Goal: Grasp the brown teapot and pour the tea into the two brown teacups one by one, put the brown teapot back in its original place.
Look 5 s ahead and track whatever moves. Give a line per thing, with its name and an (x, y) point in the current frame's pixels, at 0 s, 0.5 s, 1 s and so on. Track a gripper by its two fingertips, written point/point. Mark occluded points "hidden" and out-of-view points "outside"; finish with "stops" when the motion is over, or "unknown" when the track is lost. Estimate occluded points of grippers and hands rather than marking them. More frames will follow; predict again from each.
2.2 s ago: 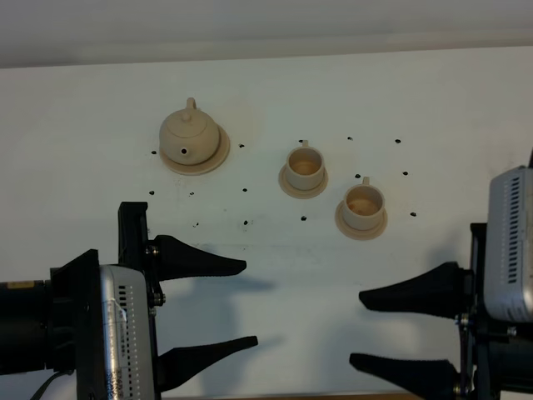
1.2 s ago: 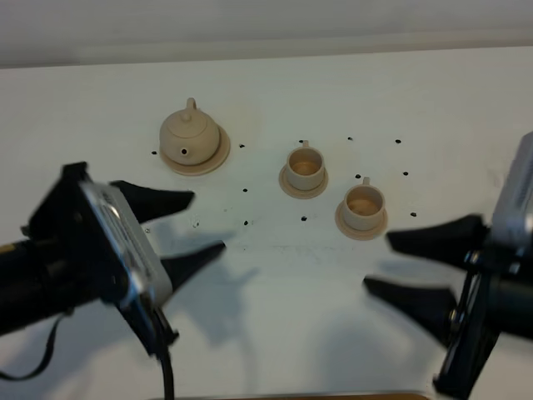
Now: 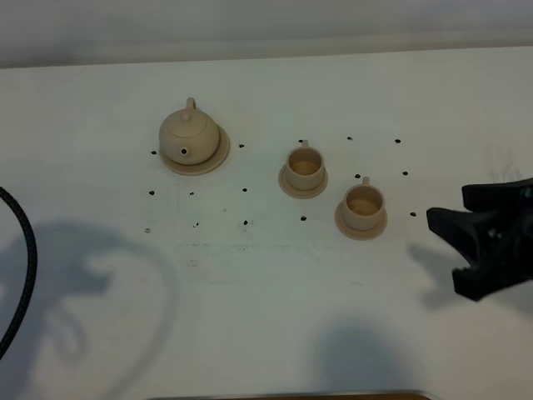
left gripper: outside outside (15, 210)/(0, 228) (70, 185)/(40, 210) (78, 148)/(48, 186) (86, 111)/(57, 162) (93, 92)/(66, 143) (103, 95)/(86, 138) (105, 64)/(89, 104) (128, 63)/(116, 94) (156, 70)/(147, 91)
right gripper: (462, 193)/(427, 215) (493, 182)/(456, 203) outside outside outside outside outside outside outside outside outside

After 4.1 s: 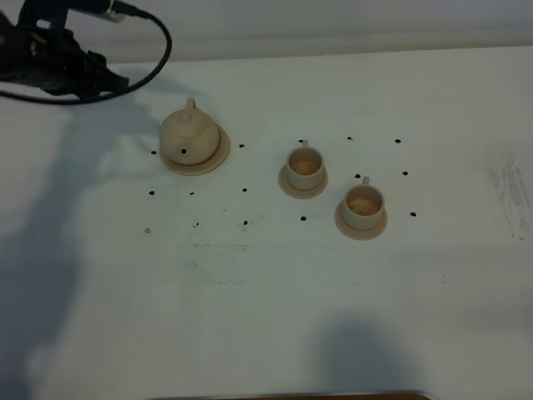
left gripper: (105, 57)/(89, 97) (133, 64)/(121, 94) (161, 71)/(152, 90) (189, 78)/(184, 87) (194, 85)/(189, 94) (198, 90)/(193, 99) (199, 95)/(194, 104) (197, 99)/(191, 107) (195, 99)/(188, 107) (189, 99)/(182, 107) (182, 98)/(176, 106)

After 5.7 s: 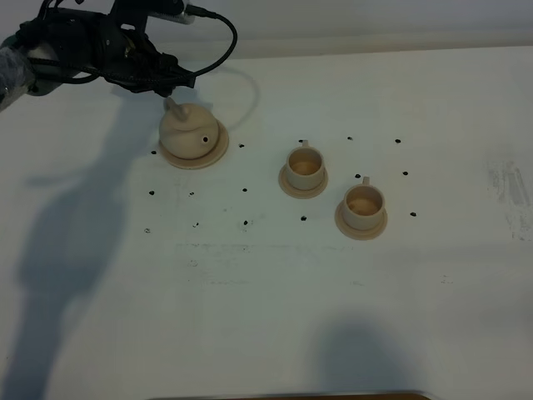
brown teapot: (188, 130) (188, 130) (188, 130) (187, 128) (186, 126) (186, 126) (184, 127) (181, 128) stops
large round brown saucer: (194, 142) (194, 142) (194, 142) (193, 139) (192, 138) (192, 138) (189, 138) (186, 138) stops
left gripper: (172, 89)/(165, 97) (176, 96)/(169, 103) (176, 97)/(169, 104) (170, 100)/(163, 107) (163, 101)/(156, 109) (157, 100)/(150, 108) (156, 104)/(149, 111) (156, 110)/(150, 117) (154, 115)/(147, 122) (146, 112)/(139, 119) (141, 113)/(135, 120)

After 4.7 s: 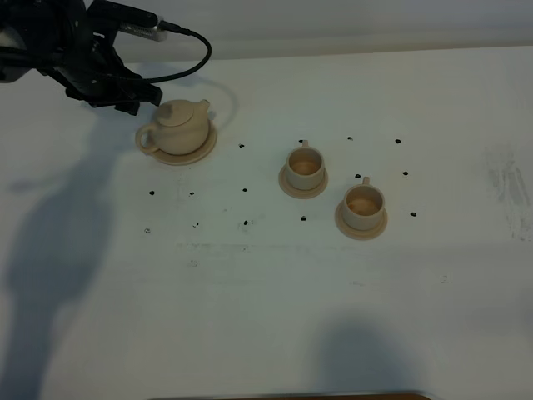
left gripper: (140, 107)/(134, 115) (142, 117)/(135, 124) (145, 125)/(137, 132) (149, 128)/(142, 136) (150, 129)/(143, 137) (150, 134)/(143, 142) (150, 122)/(143, 130) (177, 130)/(170, 140) (178, 142)/(171, 152) (158, 146)/(151, 156) (160, 150)/(152, 159)

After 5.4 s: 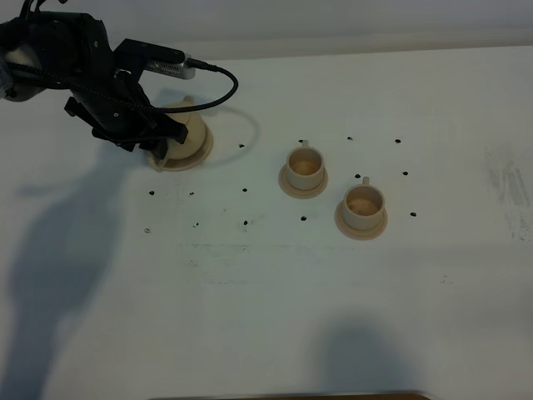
brown teapot: (177, 132) (177, 132) (177, 132) (179, 129) (195, 121) (218, 111) (237, 118) (254, 126) (252, 129) (253, 131) (258, 134)
left gripper: (167, 150)/(159, 159) (166, 150)/(159, 159) (165, 151)/(159, 159) (167, 148)/(161, 156) (178, 135)/(171, 143) (192, 118)/(186, 125) (209, 120)/(203, 127) (224, 124)/(218, 131) (221, 121)/(215, 128) (223, 120)/(218, 126) (230, 120)/(224, 127)

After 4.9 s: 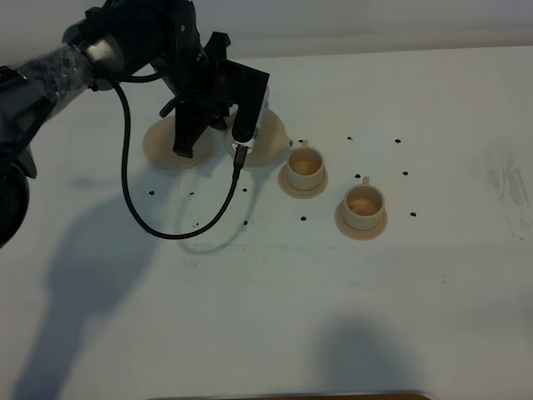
brown teapot: (256, 134) (264, 132) (267, 130) (267, 128) (267, 122) (275, 117) (273, 117) (275, 116) (278, 116) (279, 112) (279, 109)
left gripper: (227, 122)/(222, 128) (237, 116)/(231, 122) (242, 111)/(236, 118) (242, 108)/(236, 114) (243, 101)/(237, 108) (251, 95)/(246, 102) (251, 93)/(245, 100) (255, 91)/(250, 98) (260, 89)/(254, 95) (262, 84)/(256, 91) (262, 80)/(257, 87)

